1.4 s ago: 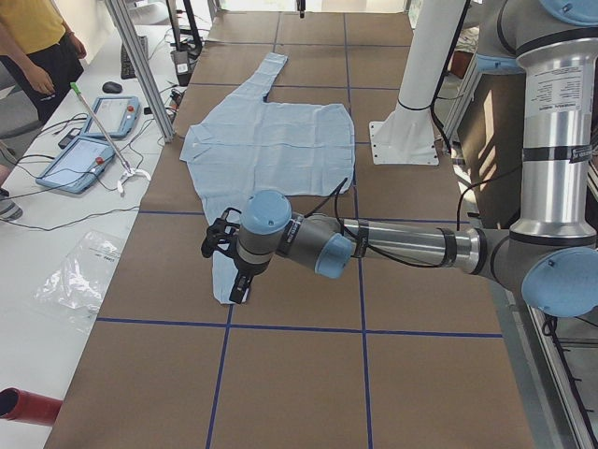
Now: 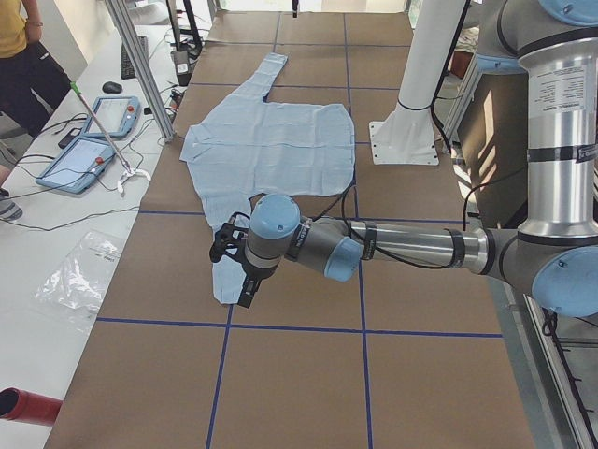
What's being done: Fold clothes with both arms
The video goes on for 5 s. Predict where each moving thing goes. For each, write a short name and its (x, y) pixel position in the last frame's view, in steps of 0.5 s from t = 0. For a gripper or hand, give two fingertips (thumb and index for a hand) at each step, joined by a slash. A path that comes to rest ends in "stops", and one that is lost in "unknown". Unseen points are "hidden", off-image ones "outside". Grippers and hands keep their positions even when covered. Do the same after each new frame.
hand on the right: (28, 37)/(30, 42) (24, 48)/(27, 53) (21, 60)/(24, 64) (17, 71)/(21, 75) (17, 72)/(21, 76) (17, 72)/(22, 77) (23, 80)/(28, 84) (36, 79)/(41, 84) (50, 78)/(55, 83) (64, 77)/(69, 82) outside
robot's right gripper: (295, 18)/(296, 11) (293, 19)/(293, 12) (286, 24)/(287, 17) (278, 33)/(278, 26) (275, 45)/(275, 38) (273, 50)/(272, 43) (273, 54)/(272, 47) (272, 56)/(271, 50) (272, 55)/(272, 54) (271, 53)/(271, 53) (267, 58)/(267, 58)

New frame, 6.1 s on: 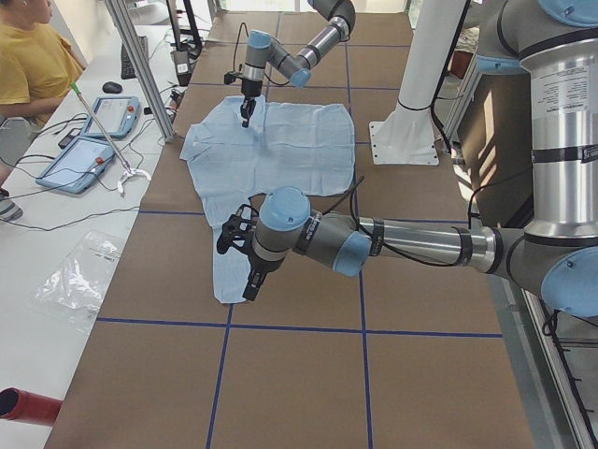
hand on the left: (64, 97)/(68, 99) (67, 91)/(70, 95) (70, 86)/(72, 91) (72, 82)/(75, 87) (75, 78)/(78, 84) stops
hand on the right: outside outside (80, 69)/(85, 71) (79, 69)/(84, 72) (79, 69)/(83, 73) (79, 69)/(82, 73) (79, 69)/(82, 73) (79, 69)/(82, 73) (57, 43)/(56, 40) (34, 15)/(29, 6) (37, 17)/(32, 9)
robot's left gripper: (250, 293)/(263, 262) (250, 293)/(263, 262) (250, 295)/(263, 264) (244, 296)/(258, 266) (235, 305)/(245, 274) (240, 286)/(244, 260) (240, 294)/(244, 267) (241, 304)/(245, 277) (243, 305)/(246, 278) (246, 304)/(248, 281) (246, 291)/(246, 289)
robot's right gripper: (246, 127)/(246, 127) (246, 143)/(246, 143) (246, 147)/(249, 145) (247, 150)/(256, 145) (251, 135)/(259, 131) (259, 111)/(267, 109) (261, 107)/(269, 105) stops

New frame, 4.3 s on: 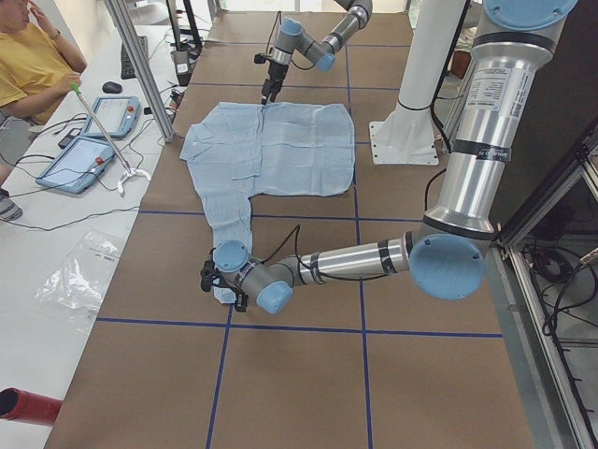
light blue shirt: (263, 161) (263, 161) (263, 159) (264, 157) (266, 153) (268, 150) stops
hand on the right: (33, 13)/(28, 5) (37, 16)/(31, 8) (37, 17)/(32, 9) (37, 17)/(32, 9) (37, 21)/(32, 14) (37, 28)/(32, 21) (38, 27)/(34, 21) (40, 26)/(36, 20) (41, 25)/(38, 19) stops
robot's left gripper: (245, 305)/(248, 280) (246, 298)/(247, 287) (242, 280)/(242, 280) (222, 214)/(222, 214) (241, 141)/(241, 140) (247, 104)/(247, 104) (253, 97)/(253, 95) (257, 95)/(255, 80) (272, 115)/(269, 93) (277, 141)/(278, 119) (277, 152)/(279, 130)
robot's right gripper: (264, 105)/(272, 102) (264, 105)/(272, 102) (264, 105)/(272, 103) (266, 101)/(273, 99) (267, 87)/(273, 83) (270, 75)/(275, 71) (270, 71)/(274, 67) (269, 71)/(274, 67) (284, 84)/(291, 80) (322, 103)/(330, 96) (337, 108)/(344, 100)

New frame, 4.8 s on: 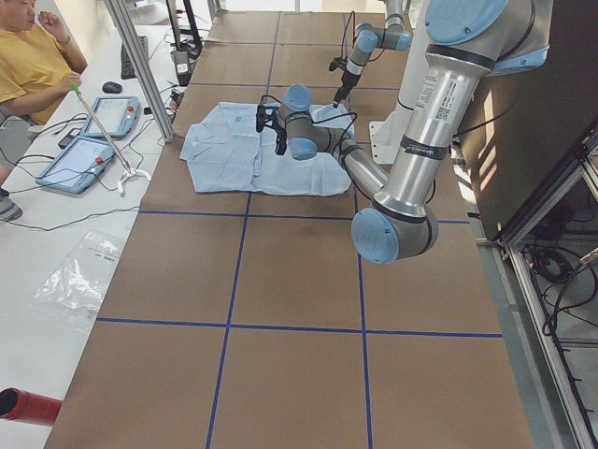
robot's left gripper: (277, 151)/(278, 129) (277, 153)/(279, 131) (276, 154)/(278, 132) (280, 159)/(281, 137) (293, 171)/(292, 149) (323, 182)/(318, 162) (338, 188)/(332, 171) (342, 192)/(336, 177) (344, 193)/(341, 185) (345, 190)/(345, 190) (355, 173)/(355, 173)
robot's right gripper: (335, 107)/(343, 99) (337, 109)/(344, 101) (338, 108)/(341, 105) (341, 103)/(341, 103) (343, 98)/(343, 98) (344, 98)/(344, 98) (344, 99)/(344, 99) (345, 99)/(345, 99) (345, 99)/(345, 99) (345, 100)/(345, 99) (352, 97)/(352, 97)

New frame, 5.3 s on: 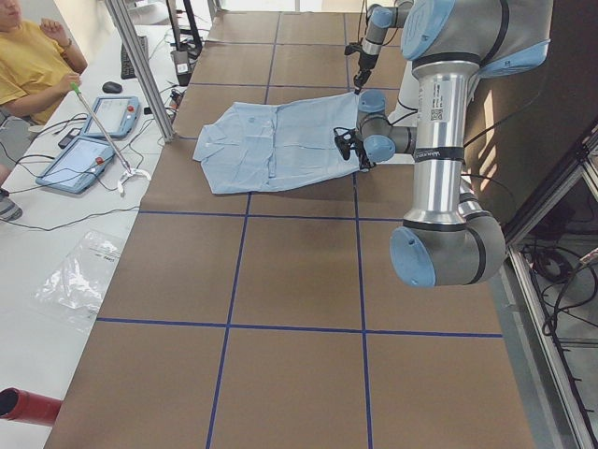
light blue shirt: (278, 145) (272, 144) (267, 144) (261, 145) (255, 147) (253, 147) stops
robot's left gripper: (362, 168)/(362, 168) (354, 155)/(354, 155) (318, 133)/(318, 133) (296, 132)/(296, 132) (268, 146)/(268, 146) (241, 159)/(241, 159) (223, 173)/(223, 172) (216, 179)/(216, 179) (214, 183)/(214, 183) (213, 184)/(212, 175) (214, 183)/(213, 173)
robot's right gripper: (357, 94)/(357, 94) (347, 87)/(347, 87) (322, 74)/(322, 74) (298, 65)/(298, 65) (276, 70)/(276, 70) (255, 78)/(256, 78) (243, 83)/(243, 83) (238, 90)/(238, 90) (238, 92)/(238, 92) (234, 92)/(242, 92) (260, 95)/(269, 93)

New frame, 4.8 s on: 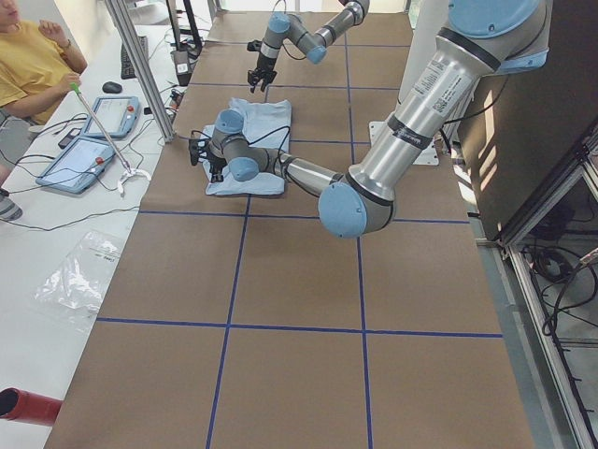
light blue shirt: (249, 148) (249, 148) (249, 148) (249, 148) (249, 148) (249, 148) (249, 148) (249, 148) (249, 148) (267, 139) (291, 126)
hand on the right: (42, 29)/(39, 24) (42, 29)/(39, 24) (42, 29)/(39, 24) (42, 29)/(39, 24) (42, 29)/(39, 24) (42, 29)/(39, 24) (42, 29)/(39, 24) (41, 29)/(38, 24) (40, 28)/(38, 24) (35, 28)/(32, 22) (29, 27)/(24, 20)
robot's left gripper: (214, 182)/(213, 173) (215, 183)/(214, 174) (212, 183)/(211, 173) (212, 182)/(211, 173) (212, 182)/(211, 173) (212, 183)/(211, 173) (213, 183)/(212, 173) (213, 183)/(212, 173) (213, 184)/(212, 173) (213, 182)/(212, 171) (228, 168)/(227, 157)
robot's right gripper: (251, 93)/(261, 91) (270, 99)/(279, 97) (275, 103)/(283, 100) (282, 103)/(284, 103) (286, 100)/(286, 100) (287, 100)/(287, 100) (284, 102)/(291, 100) (284, 104)/(291, 101) (287, 103)/(288, 103) (294, 97)/(294, 97) (336, 87)/(336, 87)

